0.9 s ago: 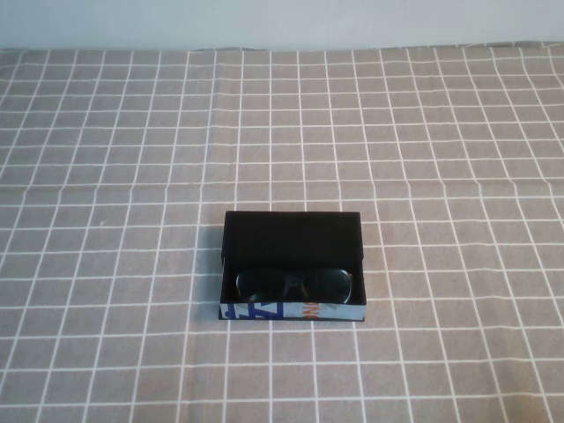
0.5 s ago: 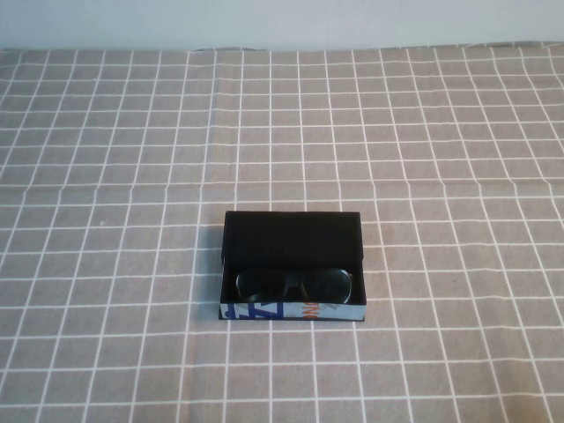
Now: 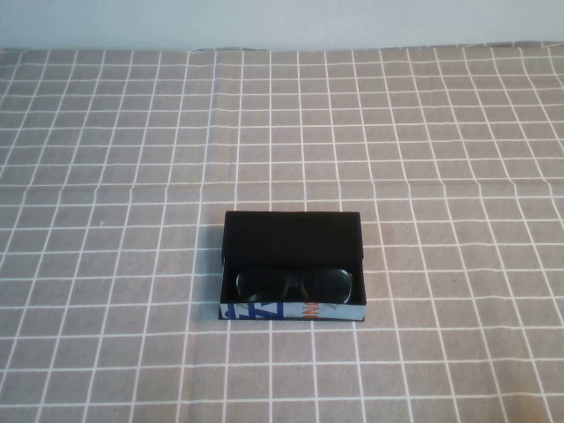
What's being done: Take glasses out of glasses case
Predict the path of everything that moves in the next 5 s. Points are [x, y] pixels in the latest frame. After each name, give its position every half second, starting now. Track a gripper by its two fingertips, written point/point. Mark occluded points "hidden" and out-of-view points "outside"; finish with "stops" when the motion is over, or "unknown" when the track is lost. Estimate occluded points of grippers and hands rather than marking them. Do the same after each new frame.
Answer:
black-framed glasses: [293, 286] [293, 286] [293, 286] [294, 287] [295, 291] [296, 296] [297, 292] [299, 284] [300, 277] [305, 212] [441, 260]
robot's right gripper: outside outside outside [532, 271]/[532, 271] [347, 264]/[347, 264] [297, 286]/[299, 264] [302, 292]/[302, 271] [300, 289]/[300, 268] [302, 276]/[302, 274] [302, 216]/[303, 214] [435, 254]/[438, 253]

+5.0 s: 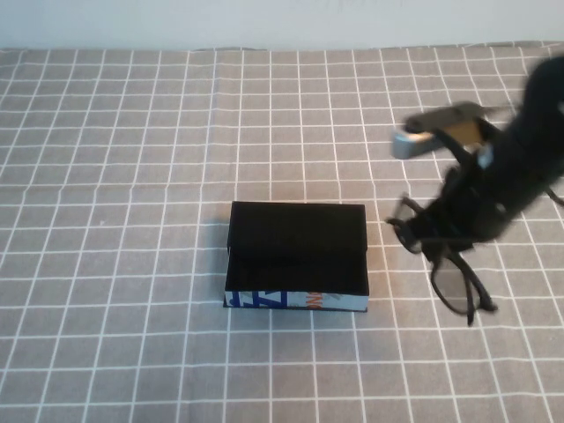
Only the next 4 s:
black-framed glasses: [441, 260] [439, 290] [438, 320] [438, 330] stops
robot's right gripper: [435, 254]/[438, 253] [435, 303]/[439, 303] [433, 314]/[456, 314] [513, 316]/[514, 316] outside outside outside stops

